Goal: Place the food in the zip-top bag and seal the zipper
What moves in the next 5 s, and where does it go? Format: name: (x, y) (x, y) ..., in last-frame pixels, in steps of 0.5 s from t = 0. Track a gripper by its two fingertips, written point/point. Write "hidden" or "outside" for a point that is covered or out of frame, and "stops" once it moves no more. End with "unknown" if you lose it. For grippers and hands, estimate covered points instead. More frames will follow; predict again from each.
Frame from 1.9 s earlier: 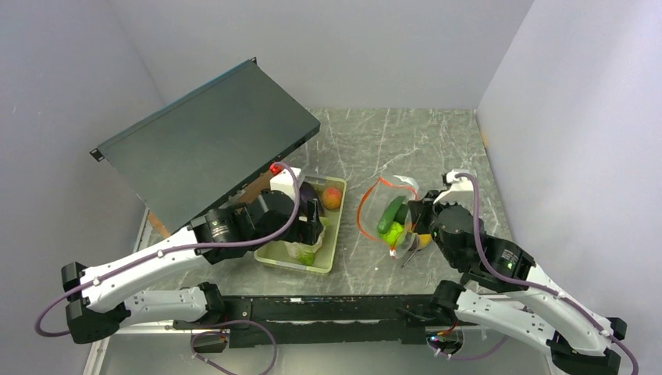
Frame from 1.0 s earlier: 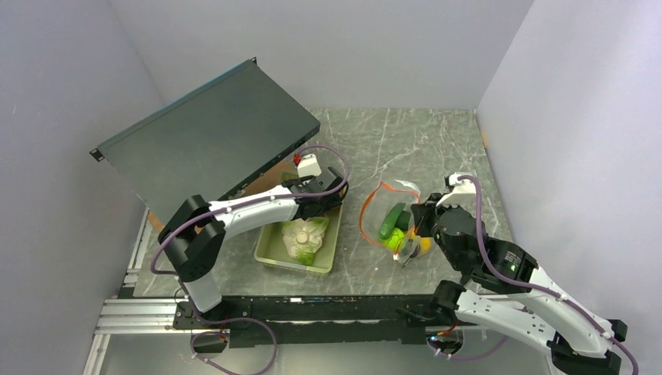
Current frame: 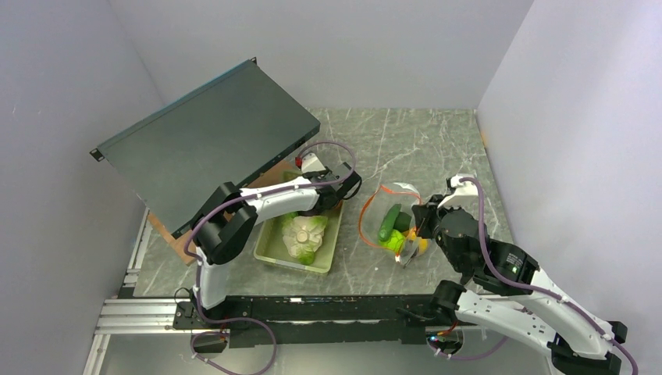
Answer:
orange-red peach: (332, 202) (331, 203) (334, 218) (353, 225) (374, 226) (380, 232) (379, 237) stops
dark green cucumber: (389, 222) (387, 223) (381, 223) stops
round bright-green fruit: (393, 241) (391, 241) (386, 241) (382, 242) (379, 241) (376, 240) (377, 239) (379, 239) hidden hidden hidden
robot's left gripper: (325, 199)/(334, 192) (321, 198)/(331, 193) (316, 215)/(327, 212) (350, 224)/(358, 227) (366, 215)/(376, 217) (366, 214)/(389, 222) (329, 209)/(353, 219) (295, 216)/(324, 223) (289, 209)/(312, 213) (277, 208)/(290, 209) (277, 207)/(292, 206)
robot's right gripper: (414, 206)/(415, 206) (411, 205)/(412, 205) (404, 204)/(404, 204) (399, 205)/(399, 205) (398, 204)/(398, 204) (397, 203)/(397, 203) (396, 204)/(396, 204) (402, 203)/(402, 203) stops

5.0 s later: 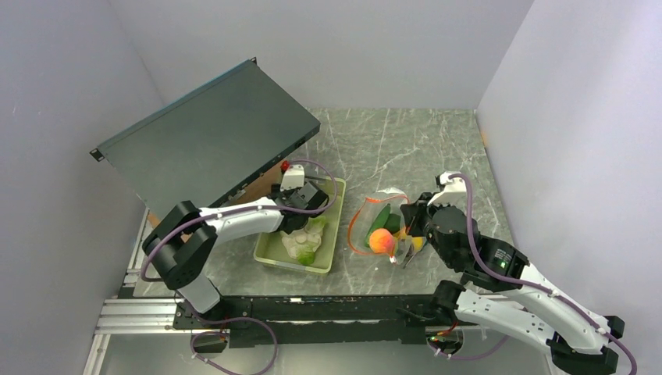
clear zip-top bag with orange zipper: (386, 227) (385, 227) (383, 227) (382, 227) (382, 227) (381, 227) (380, 226) (374, 227) (374, 232) (368, 233) (360, 232)
orange-red peach: (381, 241) (379, 241) (377, 241) (375, 241) (375, 241) (373, 241) (368, 239) (358, 236) (372, 253) (362, 253) (354, 252)
long light-green gourd: hidden hidden (292, 218) (299, 219) (317, 225) (349, 232) (366, 231) (374, 228) (375, 231) (368, 232) (361, 231)
dark green cucumber: (379, 224) (377, 224) (376, 225) (375, 225) (375, 225) (373, 225) hidden hidden (365, 234) hidden (344, 234)
round bright-green fruit: hidden hidden hidden (385, 244) (385, 244) (384, 245) (381, 245) (372, 246) (379, 248) (371, 249) (364, 248)
yellow bell pepper: (416, 242) (414, 244) (413, 244) (413, 244) (412, 244) (411, 244) (410, 244) (401, 249) hidden (394, 241) (389, 241)
small dark purple fruit: (403, 249) (402, 249) (400, 250) (399, 250) (399, 250) (398, 249) (396, 249) (387, 254) hidden (383, 249) (379, 249)
robot's left gripper: (277, 206)/(291, 205) (280, 209)/(292, 207) (283, 210)/(295, 209) (292, 199)/(305, 200) (316, 204)/(327, 210) (355, 243)/(361, 248) (377, 233)/(384, 231) (366, 218)/(383, 211) (347, 219)/(364, 221) (320, 228)/(345, 230) (338, 232)/(338, 232)
robot's right gripper: (402, 205)/(403, 205) (402, 206)/(402, 206) (400, 206)/(400, 206) (398, 206)/(398, 206) (396, 206)/(396, 206) (394, 206)/(394, 206) (387, 206)/(388, 206) (382, 206)/(382, 206) (383, 206)/(383, 206) (375, 209)/(375, 209) (365, 216)/(365, 215)

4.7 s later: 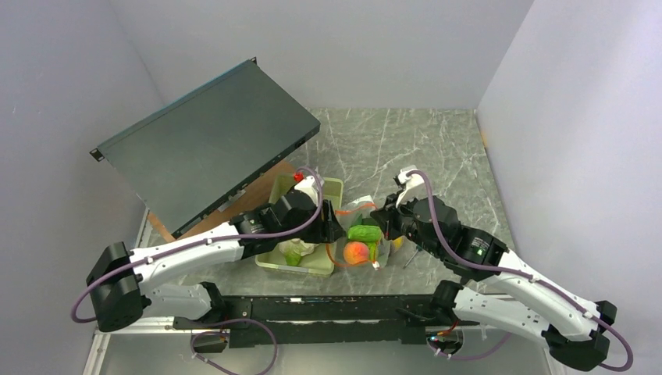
clear zip-top bag with orange zipper: (365, 233) (356, 232) (349, 230) (345, 225) (342, 220) (344, 221) (348, 222) (352, 225) (351, 231) (350, 232) (352, 225)
orange-red peach: (356, 253) (353, 251) (358, 252) hidden hidden hidden hidden (364, 240) (360, 247) (362, 246) (366, 224)
long light-green gourd: (364, 233) (358, 230) (351, 229) (344, 219) (338, 208) (340, 206) (343, 204) (346, 203) (345, 212) hidden hidden
round bright-green fruit: (367, 249) (361, 248) (350, 249) (346, 244) (342, 240) (344, 239) (347, 238) (350, 237) hidden hidden hidden
yellow bell pepper: (394, 241) (385, 240) (379, 246) hidden hidden hidden hidden (366, 257) (366, 268) (368, 266) (372, 258)
small dark purple fruit: (383, 249) (377, 249) hidden hidden hidden hidden hidden (362, 257) (360, 266) (361, 265) (365, 251)
robot's left gripper: (329, 232)/(344, 233) (336, 230)/(336, 230) (328, 222)/(328, 222) (327, 202)/(327, 202) (327, 203)/(327, 203) (328, 204)/(328, 204) (319, 197)/(339, 193) (329, 186)/(340, 219) (356, 210)/(348, 243) (353, 230)/(353, 231) (351, 207)/(351, 207)
robot's right gripper: (372, 212)/(372, 212) (360, 215)/(361, 215) (351, 237)/(370, 220) (348, 266)/(371, 240) (345, 252)/(368, 236) (346, 233)/(360, 226) (359, 223)/(360, 223) (362, 226)/(362, 226) (357, 231)/(357, 231) (355, 233)/(356, 233) (358, 227)/(377, 209)

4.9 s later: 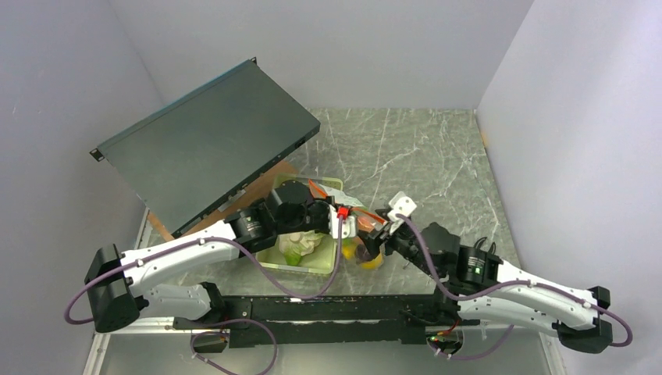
clear zip-top bag with orange zipper: (352, 226) (359, 221) (361, 223) (362, 226) (367, 236) (361, 245) (361, 247) (361, 247) (362, 247) (393, 242) (418, 236)
orange-red peach: (366, 225) (363, 217) (363, 222) (366, 228) (374, 240) (364, 246) (364, 247) (363, 247) (365, 245) (399, 240) (431, 234)
long light-green gourd: hidden (346, 208) (346, 211) (348, 217) (357, 221) (348, 233) (346, 234) (346, 234) (348, 234) (377, 229) (405, 225)
dark green cucumber: hidden hidden hidden hidden hidden hidden hidden hidden hidden (368, 238) (385, 234)
round bright-green fruit: hidden (348, 226) (347, 228) (349, 231) (354, 245) (346, 248) (346, 249) (346, 249) (347, 248) (379, 252) (408, 249)
yellow bell pepper: (371, 259) (376, 248) (376, 251) (380, 254) (390, 272) (379, 278) (378, 279) (379, 279) (379, 278) (422, 271) (457, 264)
small yellow-orange fruit: (350, 251) (354, 240) (353, 243) (356, 247) (366, 266) (356, 269) (357, 269) (356, 269) (357, 268) (397, 268) (430, 263)
small dark purple fruit: (364, 253) (369, 240) (370, 245) (373, 250) (383, 264) (371, 270) (370, 270) (370, 270) (372, 269) (417, 262) (451, 256)
robot's left gripper: (351, 209)/(351, 209) (351, 196)/(351, 196) (353, 200)/(353, 200) (355, 205)/(355, 205) (365, 188)/(362, 225) (375, 222)/(370, 238) (367, 227)/(366, 231) (368, 226)/(366, 233) (367, 225)/(367, 225) (362, 206)/(362, 206) (356, 200)/(356, 200)
robot's right gripper: (356, 229)/(375, 210) (369, 227)/(389, 208) (374, 225)/(393, 210) (379, 216)/(379, 216) (372, 222)/(372, 221) (360, 227)/(360, 227) (358, 231)/(358, 230) (359, 230)/(359, 230) (362, 228)/(362, 228) (404, 213)/(404, 213) (449, 208)/(449, 208)

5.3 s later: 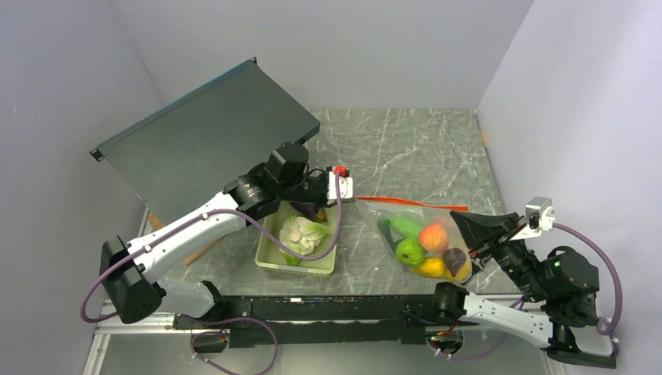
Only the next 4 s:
clear zip-top bag with orange zipper: (422, 237) (414, 223) (419, 198) (430, 178) (407, 170) (394, 168) stops
orange-red peach: (433, 237) (419, 227) (424, 194) (427, 173) (378, 166) stops
long light-green gourd: (409, 228) (404, 212) (412, 185) (417, 168) (414, 163) stops
dark green cucumber: (388, 235) (391, 218) hidden hidden hidden hidden hidden hidden hidden
round bright-green fruit: (411, 252) (400, 236) hidden hidden (398, 165) stops
yellow bell pepper: (459, 269) (443, 258) (426, 222) (426, 199) (410, 196) (398, 195) stops
small yellow-orange fruit: (431, 267) (417, 254) (411, 210) (407, 182) (411, 186) stops
small dark purple fruit: (454, 260) (433, 250) (421, 210) (422, 184) (398, 184) (384, 184) stops
robot's left gripper: (353, 198)/(353, 198) (349, 189)/(349, 222) (319, 156)/(338, 191) (287, 138)/(318, 163) (264, 129)/(299, 149) (254, 126)/(290, 143) (244, 121)/(284, 141) (161, 132)/(197, 161) (134, 145)/(167, 172)
robot's right gripper: (454, 208)/(454, 208) (414, 198)/(414, 198) (401, 164)/(401, 164) (453, 130)/(453, 130) (376, 147)/(376, 147) (355, 160)/(367, 157) (382, 143)/(418, 139) (463, 158)/(502, 154) (499, 160)/(537, 164)

